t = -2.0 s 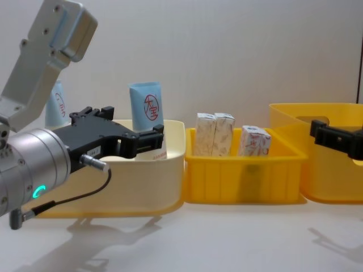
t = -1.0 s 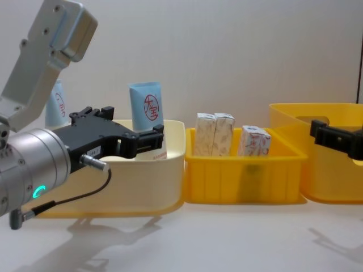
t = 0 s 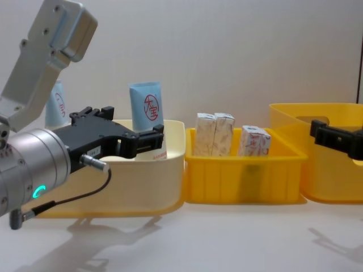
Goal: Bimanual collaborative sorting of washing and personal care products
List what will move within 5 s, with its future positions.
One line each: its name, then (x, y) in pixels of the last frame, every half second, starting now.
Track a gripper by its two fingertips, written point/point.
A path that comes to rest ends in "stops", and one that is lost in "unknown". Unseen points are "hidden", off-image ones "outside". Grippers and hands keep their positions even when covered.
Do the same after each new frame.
right gripper: (313, 129)/(361, 130) (293, 128)/(335, 125) (273, 127)/(309, 121) (255, 126)/(286, 117) (246, 127)/(273, 118) (238, 130)/(268, 122) (231, 130)/(267, 122) (224, 130)/(265, 124) (222, 130)/(264, 125) (225, 130)/(261, 125) (232, 130)/(253, 126)

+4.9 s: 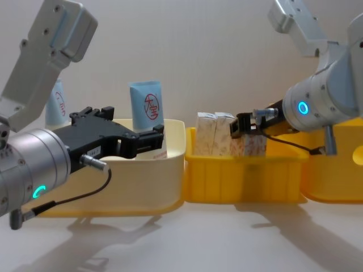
red-patterned tissue pack: (248, 159) (248, 159) (249, 123) (250, 87) (261, 55) (310, 40) (350, 35) (350, 63) (352, 100) (339, 143) (333, 152)
right gripper: (231, 130)/(254, 126) (233, 130)/(253, 126) (235, 93)/(255, 91) (237, 57)/(258, 55) (249, 24)/(269, 23) (297, 11)/(318, 10) (335, 6)/(356, 6) (333, 37)/(354, 35) (333, 62)/(360, 58) (327, 70)/(362, 67) (327, 73)/(362, 70)

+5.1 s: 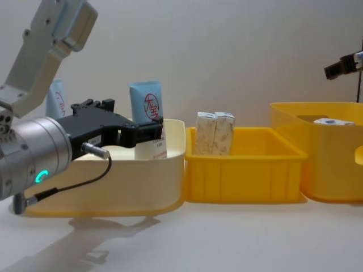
blue and white cleanser tube: (149, 140) (149, 140) (149, 140) (148, 140) (147, 139) (145, 139) (147, 134) (150, 128) (152, 122) (154, 101) (150, 67)
left gripper: (110, 104)/(160, 126) (115, 105)/(162, 123) (121, 109)/(166, 123) (127, 111)/(165, 123) (131, 113)/(160, 121) (136, 115)/(156, 120) (139, 110)/(157, 115) (143, 104)/(160, 109) (146, 97)/(163, 103) (146, 78)/(164, 82) (143, 49)/(161, 52)
right gripper: (327, 73)/(362, 71) (327, 74)/(362, 71) (327, 74)/(362, 71) (327, 74)/(362, 71) (327, 74)/(362, 71) (327, 74)/(362, 71) (327, 74)/(362, 71) (327, 74)/(362, 71) (327, 74)/(362, 71) (327, 74)/(362, 71) (316, 71)/(352, 68)

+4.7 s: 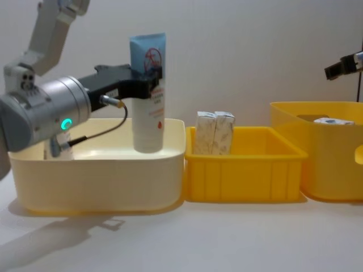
blue and white cleanser tube: (148, 92) (151, 55) (154, 17) (159, 3) (163, 0) (167, 0) (169, 1) (171, 3) (171, 7) (170, 11) (170, 12)
left gripper: (141, 70)/(159, 74) (144, 39)/(162, 41) (147, 8)/(164, 9) (152, 0)/(170, 0) (157, 0)/(175, 0) (161, 0)/(179, 0) (163, 0)/(181, 0) (165, 0)/(183, 0) (167, 0)/(184, 0) stops
right gripper: (327, 74)/(362, 71) (311, 70)/(347, 66) (295, 66)/(330, 60) (273, 62)/(306, 54) (247, 59)/(278, 47) (210, 57)/(244, 40) (178, 53)/(210, 33) (163, 42)/(195, 22) (156, 42)/(186, 26) (150, 43)/(177, 30) (148, 43)/(171, 33)

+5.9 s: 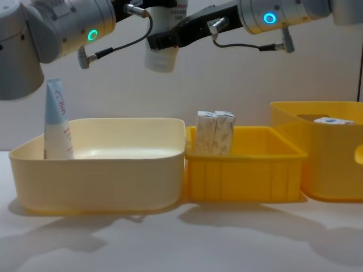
red-patterned tissue pack: (332, 152) (332, 152) (332, 152) (332, 152) (332, 152) (332, 152) (332, 152) (335, 154) (342, 158) (349, 163) (349, 163)
blue and white cleanser tube: (168, 13) (168, 13) (168, 13) (178, 9) (210, 1) (256, 0) (296, 8) (311, 21) hidden hidden hidden
left gripper: (168, 0)/(186, 0) (168, 0)/(186, 0) (163, 0)/(190, 0) (154, 0)/(197, 0) stops
right gripper: (149, 42)/(162, 36) (150, 42)/(161, 36) (150, 42)/(161, 36) (160, 38)/(171, 32) (195, 27)/(207, 22) (245, 25)/(257, 20) (286, 40)/(299, 35) (305, 61)/(322, 56) (313, 81)/(339, 76) (320, 100)/(356, 95) (322, 102)/(357, 97)

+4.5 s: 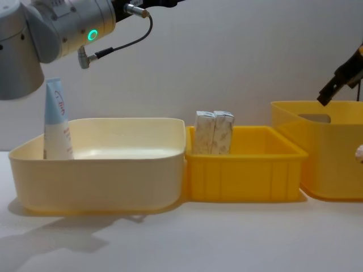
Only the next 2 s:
right gripper: (320, 100)/(356, 95) (322, 102)/(357, 97) (321, 101)/(357, 93) (320, 96)/(356, 84) (319, 92)/(355, 76)

